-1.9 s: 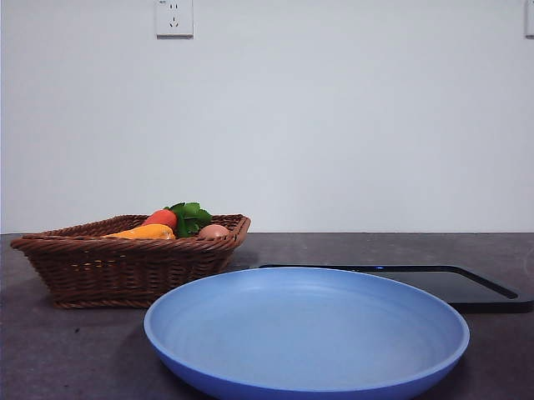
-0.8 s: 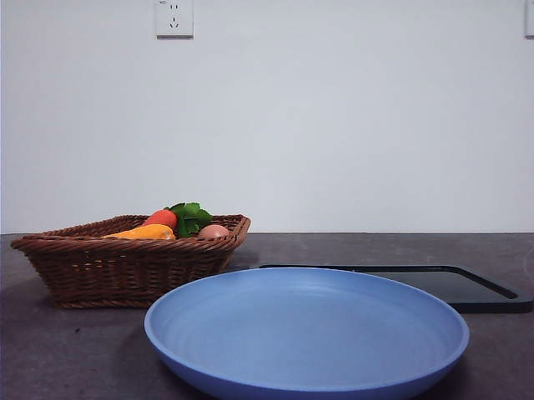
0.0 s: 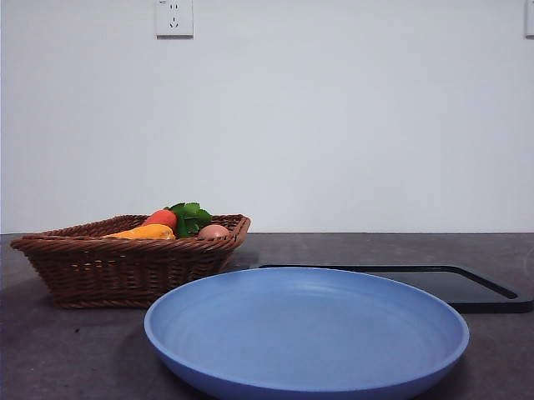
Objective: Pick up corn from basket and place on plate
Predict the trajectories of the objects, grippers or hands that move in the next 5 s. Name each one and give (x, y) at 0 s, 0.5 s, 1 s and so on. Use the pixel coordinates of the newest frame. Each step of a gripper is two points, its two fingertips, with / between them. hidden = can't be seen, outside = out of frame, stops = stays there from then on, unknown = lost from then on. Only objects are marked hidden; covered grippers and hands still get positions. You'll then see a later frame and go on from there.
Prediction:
blue plate: (306, 334) (306, 334) (306, 334) (306, 334) (326, 322) (346, 200) (342, 80) (348, 78) (358, 85) (333, 173) (322, 188)
orange-yellow corn cob: (136, 240) (136, 240) (136, 240) (136, 240) (136, 240) (136, 240) (136, 240) (135, 241) (138, 231) (185, 93) (261, 116)
left gripper: outside outside outside outside outside (13, 138)/(71, 102) (56, 174)/(110, 161) (104, 245)/(144, 243) (129, 246)/(156, 247) (184, 119)/(214, 102) (259, 146)/(294, 127)
right gripper: outside (517, 56)/(532, 102) (433, 169)/(479, 210) (414, 272)/(435, 288) (429, 293)/(440, 299) (456, 183)/(467, 190) (451, 75)/(462, 83) (451, 72)/(462, 80) (458, 79)/(468, 87) (424, 164)/(433, 170) (408, 183)/(416, 188)

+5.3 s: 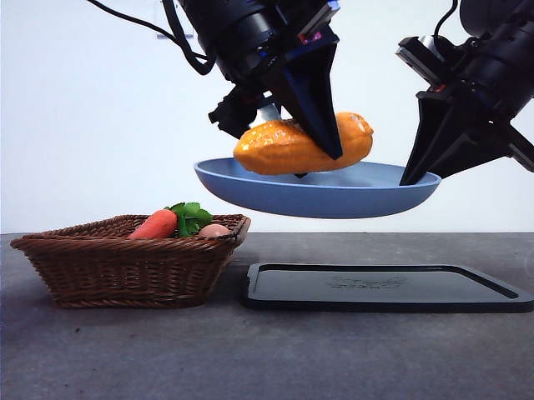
blue plate: (318, 188) (314, 182) (317, 185) (344, 191) (364, 242) (361, 269) stops
orange-yellow corn cob: (304, 145) (310, 161) (319, 166) (355, 182) (369, 236) (367, 262) stops
left gripper: (300, 177)/(338, 158) (296, 179)/(340, 165) (288, 166)/(340, 133) (279, 80)/(331, 38) (281, 29)/(334, 0) (280, 29)/(334, 0) (279, 30)/(332, 0) (268, 28)/(322, 0) (285, 12)/(336, 0) (307, 5)/(357, 0) outside
right gripper: (401, 186)/(409, 191) (398, 181)/(406, 187) (400, 183)/(408, 188) (427, 181)/(435, 187) (437, 239)/(445, 244) (435, 258)/(445, 264) (432, 174)/(467, 195) (465, 12)/(493, 44) (457, 0)/(482, 24) stops

